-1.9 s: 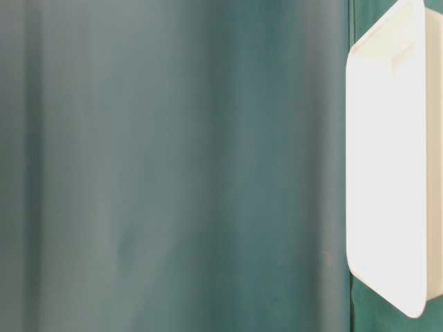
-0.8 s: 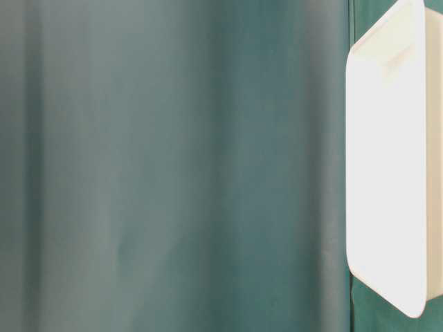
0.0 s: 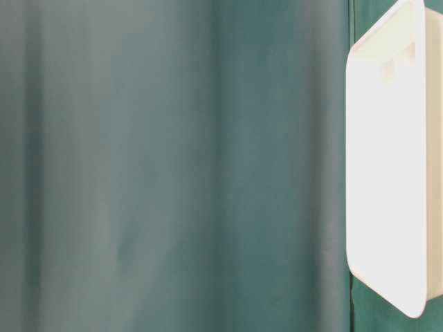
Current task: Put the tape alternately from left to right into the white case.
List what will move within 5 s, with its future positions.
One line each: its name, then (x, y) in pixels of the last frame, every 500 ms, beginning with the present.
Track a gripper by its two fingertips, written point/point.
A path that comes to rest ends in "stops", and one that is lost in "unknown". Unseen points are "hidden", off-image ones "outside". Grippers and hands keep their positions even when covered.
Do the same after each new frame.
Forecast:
right gripper: outside (275, 59)/(296, 33) (299, 59)/(324, 32) (341, 68)/(373, 44) (362, 76)/(397, 52) (373, 86)/(406, 63) (401, 127)/(423, 100) (430, 168)/(440, 138) (442, 255)/(442, 224) outside outside
left gripper: outside outside (336, 302)/(359, 322) (340, 293)/(365, 312) (348, 287)/(374, 303) (353, 284)/(379, 298) (354, 280)/(380, 293) (355, 277)/(381, 287) stops

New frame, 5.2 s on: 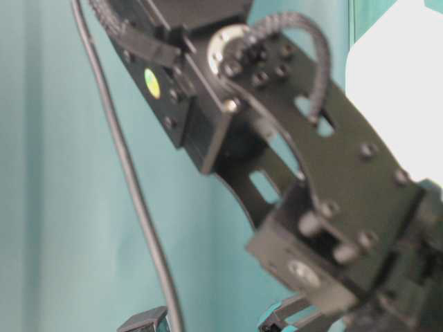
teal tape roll: hidden hidden hidden hidden hidden hidden hidden (420, 212) (381, 172) (370, 160) (377, 154)
right gripper: outside outside outside outside outside outside outside (432, 214)/(442, 205) (388, 177)/(404, 173) (376, 166)/(390, 163) (382, 161)/(397, 157)
left gripper: (354, 275)/(379, 285) (354, 275)/(379, 285) (355, 277)/(380, 286) (360, 282)/(386, 292) stops

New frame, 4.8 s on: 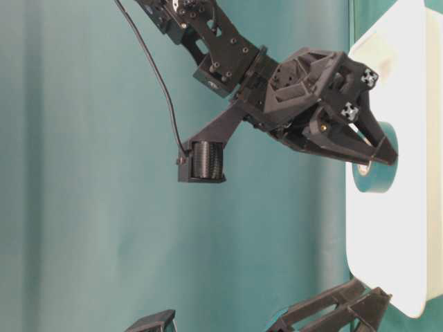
teal tape roll: (375, 157) (379, 150) (406, 153) (411, 154) stops
right gripper: (381, 164)/(395, 160) (385, 156)/(399, 152) (372, 156)/(406, 153) (371, 144)/(415, 130) (378, 117)/(428, 89) (383, 89)/(433, 53) (382, 79)/(433, 41) (382, 78)/(433, 39) (385, 76)/(435, 37) (389, 73)/(439, 33) (389, 73)/(440, 34)
left gripper: (361, 282)/(386, 292) (361, 282)/(386, 292) (361, 282)/(386, 292) (361, 282)/(386, 292) (362, 282)/(388, 293) (363, 283)/(390, 294) (380, 278)/(413, 296) (417, 255)/(436, 280) (442, 230)/(442, 256) (442, 218)/(442, 242) (442, 208)/(442, 232)

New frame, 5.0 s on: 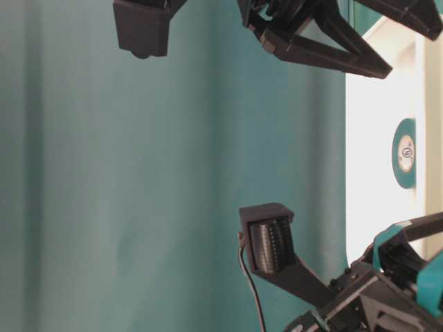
red tape roll: hidden hidden (417, 243) (390, 239) (363, 237) (360, 231) (368, 230) (390, 225) (395, 224) stops
right gripper: (389, 73)/(440, 34) (390, 73)/(440, 33) (391, 72)/(441, 32) (392, 72)/(442, 31) (392, 73)/(442, 32) (394, 72)/(442, 30) (395, 71)/(442, 30) (395, 71)/(442, 30) (395, 71)/(442, 29) (396, 71)/(442, 29) (401, 67)/(442, 22)
left gripper: (442, 207)/(442, 232) (437, 221)/(442, 237) (432, 234)/(442, 241) (397, 236)/(413, 237) (367, 232)/(382, 230) (364, 226)/(378, 224) (360, 226)/(379, 223) (354, 226)/(386, 220) (360, 236)/(398, 241) (368, 248)/(409, 267) (373, 257)/(417, 283)

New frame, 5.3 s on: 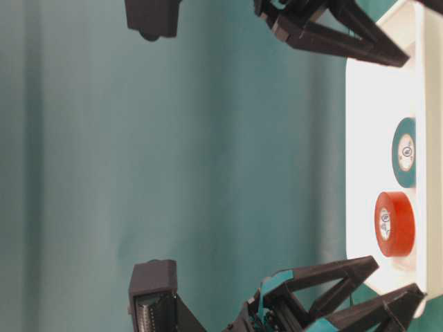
white tape roll: hidden hidden hidden hidden hidden hidden (433, 3) (400, 30) (363, 63) (355, 91) (370, 97)
right gripper: (406, 63)/(442, 15) outside outside outside outside outside outside (393, 38)/(417, 26) (370, 69)/(387, 64) (363, 99)/(378, 98) (358, 104)/(378, 104)

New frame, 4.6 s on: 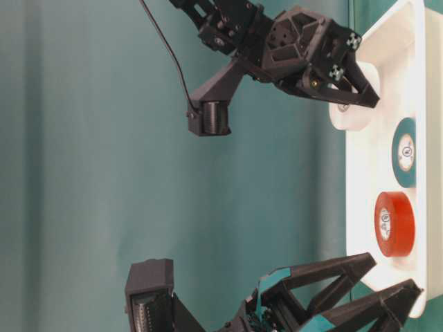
white tape roll: (354, 96) (374, 97) (390, 98) stops
right gripper: (363, 104)/(377, 104) (356, 103)/(378, 104) (351, 100)/(378, 101) (347, 91)/(378, 87) (343, 81)/(377, 72) (351, 55)/(390, 35) (374, 25)/(419, 13) (388, 7)/(436, 0) stops
left gripper: (372, 257)/(417, 284) (373, 258)/(418, 285) (374, 258)/(419, 285) (374, 258)/(419, 285) (374, 258)/(419, 285) (374, 258)/(419, 285) (374, 258)/(419, 285) (388, 278)/(425, 298) (424, 329)/(442, 331) outside outside

